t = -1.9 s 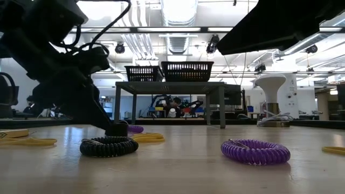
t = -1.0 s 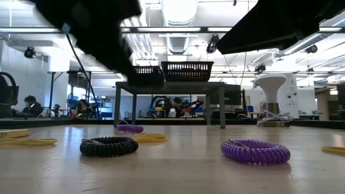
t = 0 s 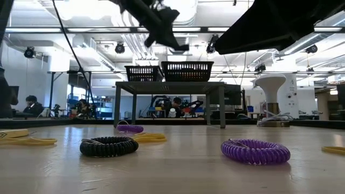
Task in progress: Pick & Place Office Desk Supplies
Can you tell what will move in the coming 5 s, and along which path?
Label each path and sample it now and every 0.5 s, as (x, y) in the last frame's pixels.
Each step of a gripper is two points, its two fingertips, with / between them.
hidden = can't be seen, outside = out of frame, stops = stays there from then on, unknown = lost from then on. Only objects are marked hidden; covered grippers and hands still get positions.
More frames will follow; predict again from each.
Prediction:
small black block: (182, 48) (181, 64) (178, 69) (175, 73) (175, 74) (175, 74) hidden hidden hidden hidden hidden
robot's left gripper: (178, 49)/(178, 49) (185, 65)/(186, 65) (175, 73)/(176, 73) (173, 76)/(176, 76) (173, 76)/(176, 76) (171, 77)/(177, 76) (169, 58)/(177, 55) outside outside (107, 57)/(101, 38) (114, 56)/(112, 39)
robot's right gripper: (215, 50)/(218, 53) (212, 53)/(216, 56) (213, 54)/(216, 57) (213, 54)/(216, 57) (213, 54)/(216, 57) (213, 54)/(216, 57) (213, 53)/(216, 56) outside outside outside/(333, 126) outside/(337, 138)

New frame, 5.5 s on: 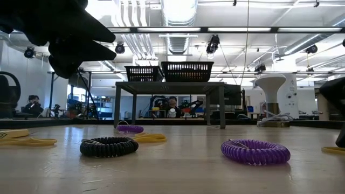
yellow rubber band: (335, 150) (323, 136) (212, 28) (180, 32) (189, 56) (196, 73) (196, 75) hidden hidden hidden hidden
Crayola crayon box: (12, 134) (12, 134) (12, 134) (12, 134) (12, 134) (12, 134) (12, 134) (12, 134) (12, 134) (32, 133) (57, 132)
robot's left gripper: (115, 56)/(113, 40) (118, 56)/(117, 41) (119, 56)/(120, 42) (120, 56)/(121, 43) (120, 57)/(121, 44) (120, 57)/(121, 44) (120, 57)/(121, 44) (119, 35)/(118, 19) outside outside outside
robot's right gripper: outside outside (208, 10)/(208, 10) (176, 25)/(176, 25) (189, 63)/(189, 63) (191, 73)/(191, 73) (182, 45)/(186, 48) outside outside (205, 9)/(202, 15) (202, 0)/(199, 6)

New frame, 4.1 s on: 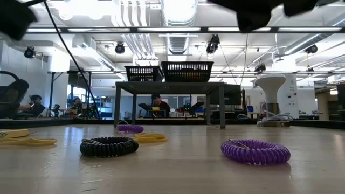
Crayola crayon box: (12, 134) (37, 133) (62, 132) (78, 131) (77, 131) (75, 133) (65, 138) (57, 141) (60, 141) (65, 141) (76, 137)
yellow rubber band: (28, 142) (28, 142) (28, 142) (28, 142) (28, 142) (28, 142) (28, 146) (27, 147) (26, 142) (32, 140) (43, 134)
robot's left gripper: outside outside (9, 136)/(10, 136) (113, 107)/(113, 106) (75, 110)/(75, 110) (61, 132)/(61, 132) (72, 101)/(72, 101) (12, 93)/(12, 92) (15, 153)/(15, 153) (34, 151)/(34, 151) (58, 141)/(58, 141)
robot's right gripper: outside (205, 10)/(202, 15) outside/(197, 3) outside/(192, 1) outside/(192, 4) outside/(192, 5) outside/(192, 5) (163, 34)/(163, 46) (110, 76)/(115, 92) (88, 120)/(97, 135) (94, 108)/(104, 128)

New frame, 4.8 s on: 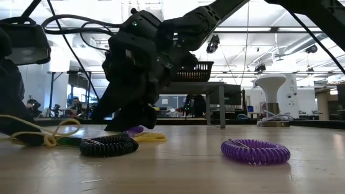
Crayola crayon box: (71, 140) (83, 134) (96, 129) (108, 124) (121, 116) (138, 81) (152, 39) (155, 40) (157, 37) (162, 32) (163, 36)
yellow rubber band: (40, 133) (49, 135) (58, 136) (67, 138) (62, 139) stops
robot's left gripper: (50, 146)/(50, 146) (68, 136)/(68, 136) (89, 128)/(89, 128) (94, 121)/(94, 121) (96, 114)/(96, 114) (89, 64)/(89, 63) (119, 64)/(128, 55) (128, 53)/(140, 42) (141, 45)/(149, 38) (152, 30)/(153, 28) (154, 36)/(153, 34)
robot's right gripper: (94, 116)/(103, 134) (95, 93)/(105, 114) (106, 99)/(117, 112) (113, 110)/(117, 114) (120, 108)/(120, 108) (153, 75)/(153, 75) (165, 36)/(165, 36) (166, 35)/(166, 35) (166, 32)/(166, 32) (166, 31)/(166, 31) (203, 14)/(198, 29)

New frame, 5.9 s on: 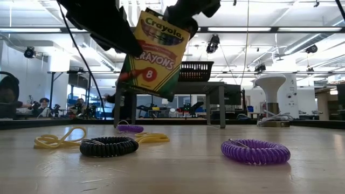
Crayola crayon box: (155, 55) (153, 58) (179, 69) (191, 17) (193, 38) (185, 53) (181, 63) (183, 66) (184, 70) stops
robot's left gripper: (141, 56)/(140, 55) (139, 59)/(138, 57) (133, 45)/(130, 40) (131, 33)/(132, 28) (134, 42)/(135, 37) stops
robot's right gripper: (173, 19)/(161, 43) (168, 35)/(165, 45) (192, 58)/(192, 60) (199, 6)/(199, 9) (194, 40)/(195, 42) (185, 54)/(186, 55) (183, 58)/(185, 60) (183, 57)/(189, 63) (186, 60)/(192, 65) (186, 59)/(194, 65) (197, 34)/(204, 40)

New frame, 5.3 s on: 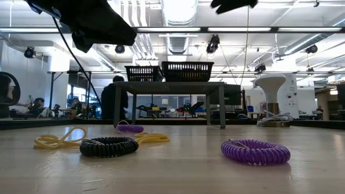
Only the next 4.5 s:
purple spiral wrist keychain: (256, 152) (256, 152) (256, 152) (256, 152) (257, 151) (247, 140) (223, 92) (195, 26) stops
robot's left gripper: (135, 42)/(136, 36) (136, 38)/(137, 31) (138, 34)/(139, 26) (137, 34)/(139, 27) (138, 34)/(139, 26) (135, 41)/(137, 34) (147, 18)/(148, 8) (181, 9)/outside (190, 34)/(202, 22) (192, 31)/(196, 27)
robot's right gripper: (211, 8)/(216, 14) (275, 30)/(256, 45) (246, 100)/(222, 105) (261, 136)/(235, 136) (263, 146)/(244, 144) (255, 154)/(246, 152) (194, 73)/(195, 74) (199, 19)/(200, 20) stops

